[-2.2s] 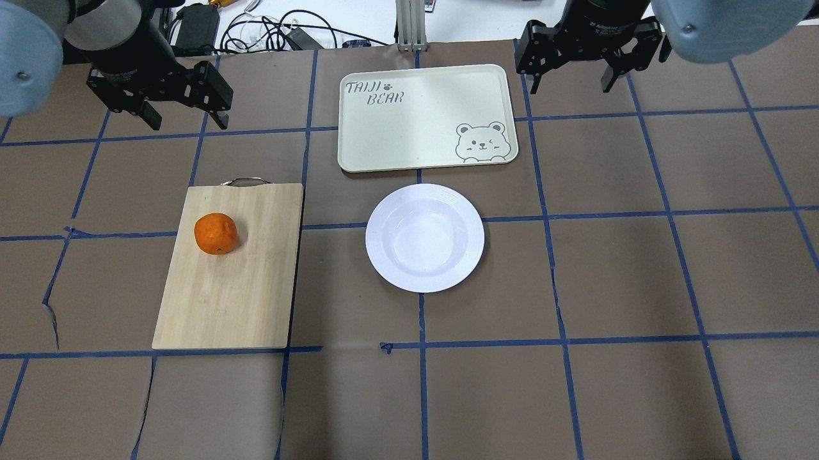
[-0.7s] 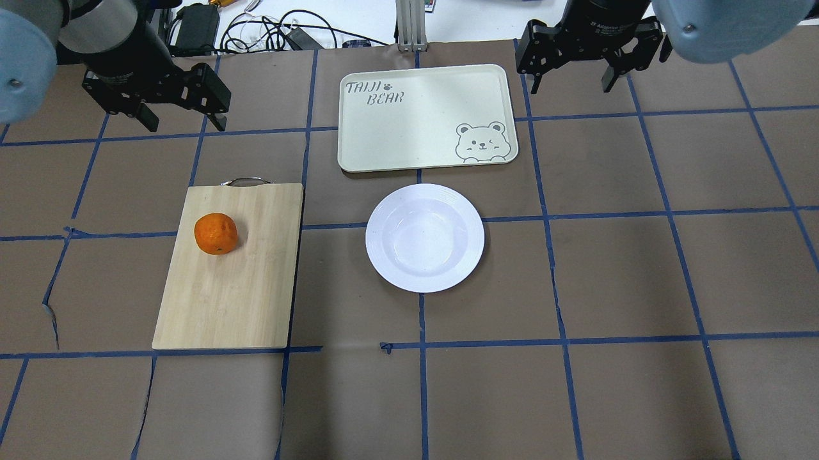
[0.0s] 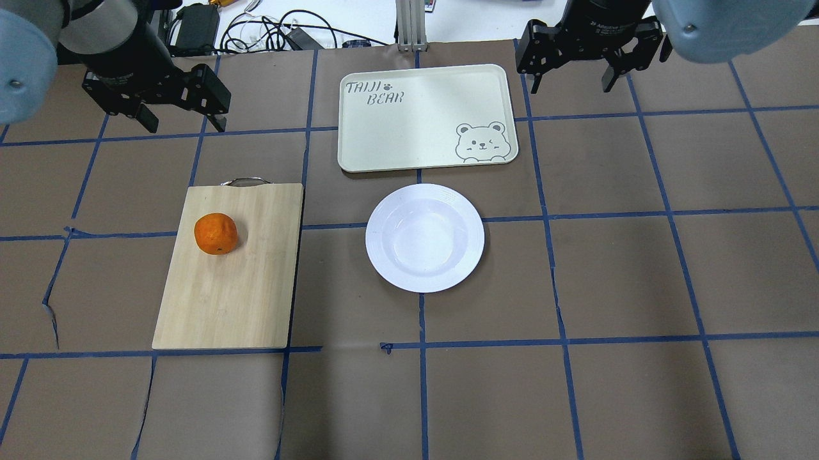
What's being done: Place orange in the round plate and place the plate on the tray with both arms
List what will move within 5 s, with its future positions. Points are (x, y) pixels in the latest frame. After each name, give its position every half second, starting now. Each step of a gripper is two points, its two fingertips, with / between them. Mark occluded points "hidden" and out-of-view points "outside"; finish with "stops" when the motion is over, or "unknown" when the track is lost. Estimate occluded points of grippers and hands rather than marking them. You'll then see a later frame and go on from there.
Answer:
orange: (216, 234) (216, 234) (216, 234) (216, 234) (216, 234) (216, 234) (216, 234) (214, 229) (212, 223) (222, 213) (308, 198)
robot's left gripper: (158, 128)/(220, 127) (159, 129)/(220, 127) (164, 149)/(222, 146) (157, 169)/(211, 162) (159, 186)/(209, 173) (179, 210)/(225, 193) (195, 231)/(238, 215) (197, 240)/(239, 222) (201, 243)/(235, 229) (201, 224)/(236, 208) (298, 206)/(329, 184)

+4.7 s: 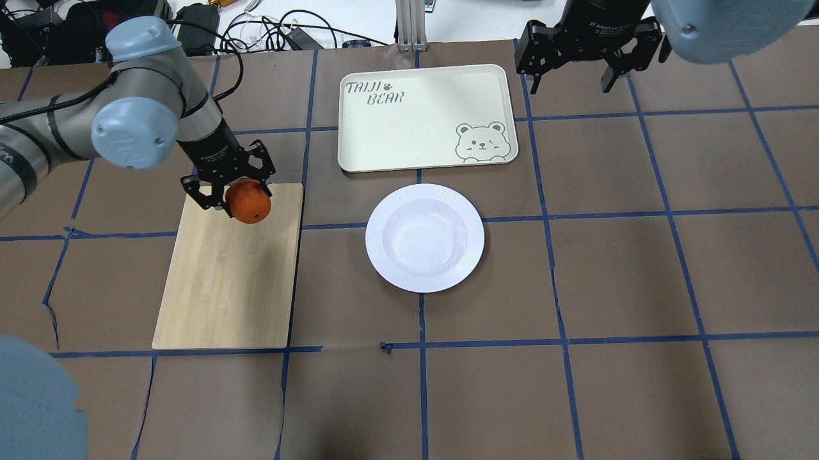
orange: (248, 201) (345, 196) (399, 210) (413, 220) (428, 230) (436, 237) stops
robot's left gripper: (232, 214)/(266, 195) (332, 207)/(362, 185) (384, 223)/(414, 200) (397, 221)/(432, 193) (357, 188)/(400, 164) (279, 158)/(328, 140) (200, 131)/(250, 108) (180, 137)/(233, 120) (181, 150)/(236, 134) (182, 173)/(238, 161) (182, 177)/(239, 167)
robot's right gripper: (535, 88)/(601, 87) (535, 88)/(601, 87) (535, 88)/(601, 87) (540, 84)/(607, 84) (539, 86)/(606, 86) (510, 100)/(570, 105) (466, 154)/(513, 164) (444, 188)/(485, 200) (442, 198)/(482, 209) (448, 213)/(488, 223) (448, 220)/(482, 229)

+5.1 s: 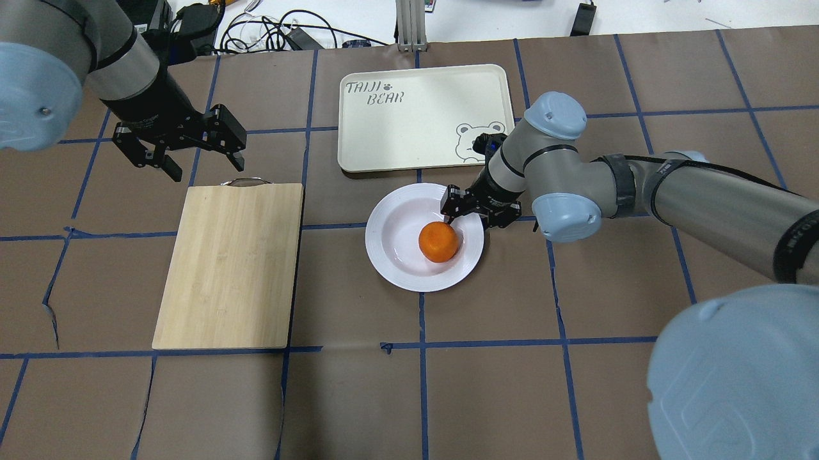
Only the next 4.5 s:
orange: (438, 241) (430, 247) (423, 239) (399, 187) (389, 132) (394, 91) (392, 100) (405, 94) (412, 94) (413, 95)
white round plate: (425, 238) (417, 239) (417, 233) (415, 200) (414, 137) (411, 102) (412, 106) stops
robot's left gripper: (182, 177)/(239, 167) (180, 164)/(237, 154) (187, 159)/(244, 149) stops
robot's right gripper: (448, 222)/(478, 230) (442, 235)/(468, 242) (449, 234)/(456, 236) (449, 203)/(452, 204) (447, 143)/(450, 144) (441, 108)/(443, 110) (444, 110)/(447, 112) (458, 80)/(493, 94) (490, 66)/(538, 73) (543, 76)/(609, 72)

